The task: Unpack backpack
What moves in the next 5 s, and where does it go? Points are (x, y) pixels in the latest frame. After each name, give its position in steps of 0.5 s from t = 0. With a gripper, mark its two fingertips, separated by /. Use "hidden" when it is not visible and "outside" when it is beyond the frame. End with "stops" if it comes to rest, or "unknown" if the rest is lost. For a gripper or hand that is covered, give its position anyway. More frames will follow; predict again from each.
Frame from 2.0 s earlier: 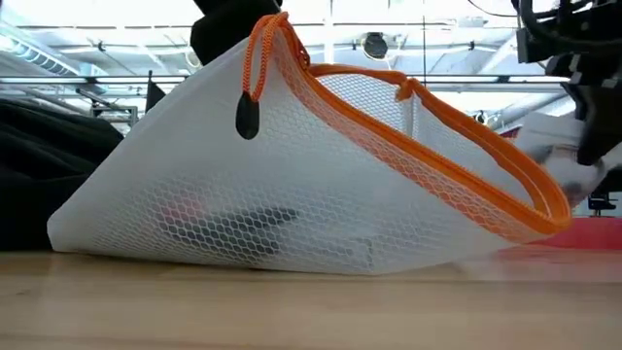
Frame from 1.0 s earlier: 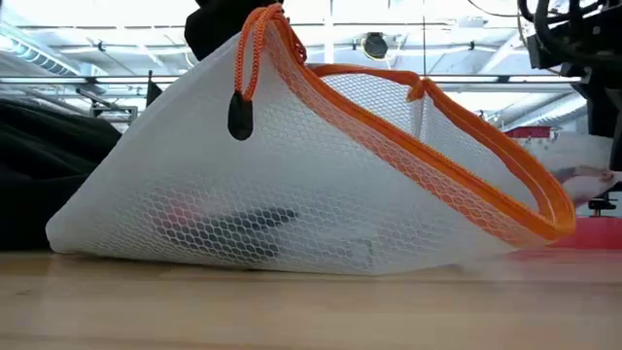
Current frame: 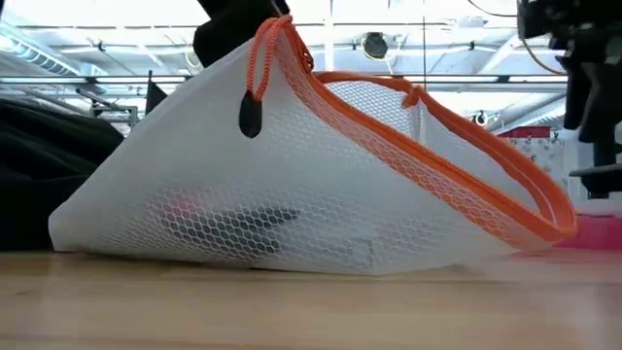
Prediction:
white mesh pouch with orange zipper: (309, 175) (311, 173) (315, 173) (321, 175) (323, 175) (317, 179) stops
left gripper: (278, 89)/(284, 87) (285, 85)/(291, 82) (297, 84)/(303, 81) (309, 86)/(315, 83) (309, 87)/(315, 85) (308, 86)/(314, 83) (308, 85)/(314, 82) (308, 85)/(314, 82) (308, 86)/(314, 83) (307, 87)/(313, 84) (303, 90)/(309, 88)
right gripper: (586, 142)/(570, 128) (496, 82)/(484, 72) (426, 101)/(412, 94) (404, 179)/(379, 173) (396, 167)/(373, 160) (364, 209)/(344, 193) (348, 240)/(329, 219) (343, 240)/(326, 219) (351, 230)/(331, 211) (368, 216)/(342, 199) (419, 137)/(395, 125)

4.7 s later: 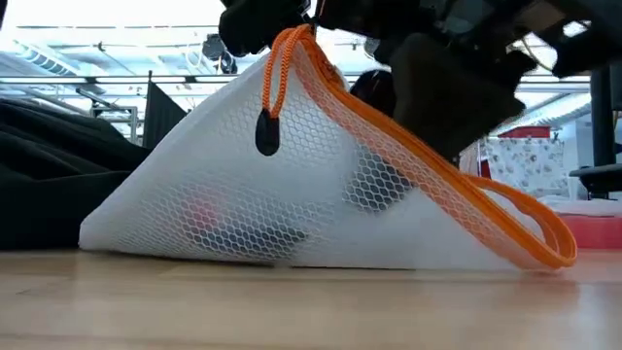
white mesh pouch with orange zipper: (315, 181) (319, 178) (321, 177) (322, 179) (326, 181) (330, 183) (332, 185) (328, 186) (318, 192) (304, 200) (301, 200)
left gripper: (307, 87)/(313, 85) (300, 92)/(306, 89) (296, 96)/(302, 93) (296, 99)/(302, 96) (296, 105)/(302, 102) (296, 111)/(303, 108) (296, 115)/(303, 112) (297, 115)/(304, 112) (306, 117)/(313, 113) (319, 119)/(324, 115) (319, 118)/(326, 114)
right gripper: (375, 210)/(347, 194) (447, 89)/(428, 79) (465, 72)/(446, 65) (435, 162)/(409, 154) (457, 180)/(430, 169) (480, 197)/(452, 184) (471, 197)/(445, 185) (419, 184)/(431, 178) (385, 208)/(454, 204) (381, 241)/(446, 236) (393, 242)/(437, 234)

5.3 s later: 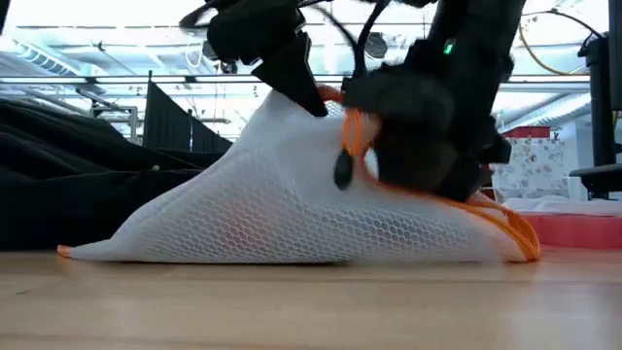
white mesh pouch with orange zipper: (301, 199) (316, 185) stops
blue and white playing card box: hidden (439, 150) (536, 79) (585, 67) (583, 114) (584, 164) (578, 178) (574, 179) (573, 186) (575, 196) (577, 206)
left gripper: (319, 117)/(326, 114) (307, 115)/(313, 112) (298, 116)/(304, 113) stops
right gripper: (402, 235)/(437, 226) (402, 146)/(442, 138) (508, 79)/(535, 68) (564, 74)/(589, 61) (565, 127)/(593, 112) (564, 179)/(593, 163) (554, 194)/(583, 177) (546, 195)/(576, 179) (534, 183)/(561, 166) (509, 144)/(529, 131) (483, 106)/(496, 95)

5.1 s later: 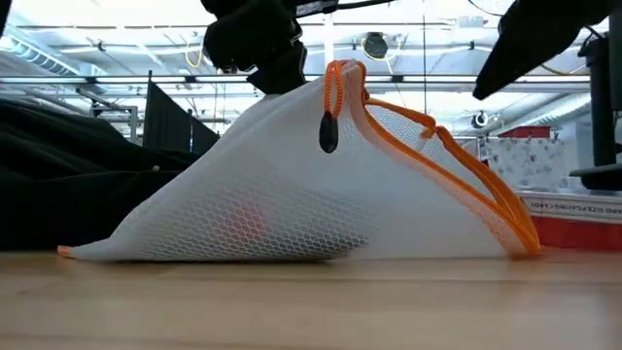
blue and white playing card box: (577, 208) (593, 238) (600, 250) stops
left gripper: (294, 117)/(300, 114) (285, 114)/(291, 111) (277, 110)/(283, 107) (277, 109)/(283, 107) (281, 112)/(287, 109) (286, 115)/(292, 112) (288, 114)/(294, 111) (291, 114)/(297, 111) (294, 114)/(299, 111) (291, 115)/(297, 112) (289, 123)/(295, 120)
right gripper: (478, 98)/(490, 87) (474, 94)/(452, 94) (443, 125)/(403, 117) (414, 158)/(374, 141) (398, 176)/(363, 158) (382, 194)/(353, 175) (365, 204)/(343, 186) (349, 213)/(333, 197) (332, 222)/(323, 208) (353, 116)/(346, 106) (393, 33)/(384, 23)

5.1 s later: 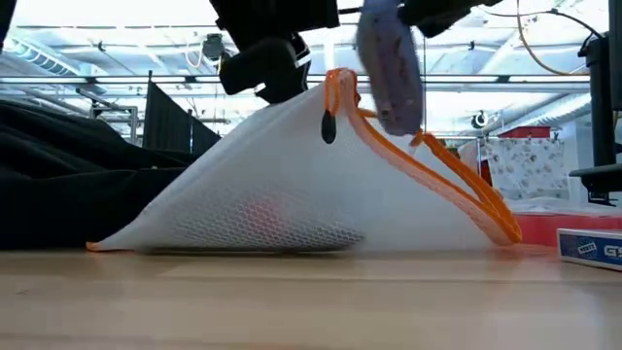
light blue snack packet: (391, 62) (459, 103) (536, 202) (552, 222) (552, 222) (558, 230) (552, 222) (527, 146) (548, 144) (549, 163) (540, 192)
right gripper: (402, 17)/(392, 8) (496, 55)/(473, 32) (538, 94)/(502, 52) (557, 152)/(517, 126) (570, 215)/(529, 214) (542, 254)/(519, 231) (529, 244)/(514, 224) (535, 127)/(495, 109) (551, 122)/(527, 108) (557, 123)/(545, 107) (543, 117)/(534, 100)

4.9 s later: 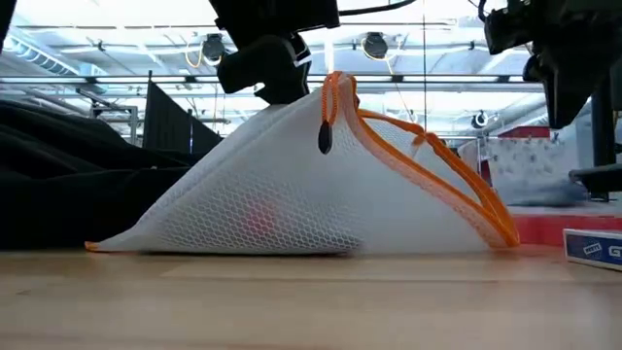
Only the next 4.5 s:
white mesh pouch with orange zipper: (319, 181) (319, 181) (316, 180) (304, 178) (303, 165) (316, 179) (313, 182) (310, 178) (307, 171) (308, 173)
light blue snack packet: (539, 190) (543, 203) stops
left gripper: (291, 126)/(296, 123) (291, 126)/(296, 123) (284, 122)/(290, 120) (276, 111)/(282, 109) (267, 103)/(273, 100) (281, 119)/(287, 116) (277, 117)/(283, 114) (280, 110)/(286, 107) (289, 94)/(295, 92) (285, 95)/(291, 92)
right gripper: (558, 127)/(550, 107) (483, 75)/(472, 73) (436, 159)/(415, 149) (372, 150)/(353, 137) (369, 93)/(348, 84) (333, 113)/(328, 101) (356, 150)/(342, 140) (371, 157)/(353, 144) (337, 155)/(355, 154) (315, 160)/(361, 166)

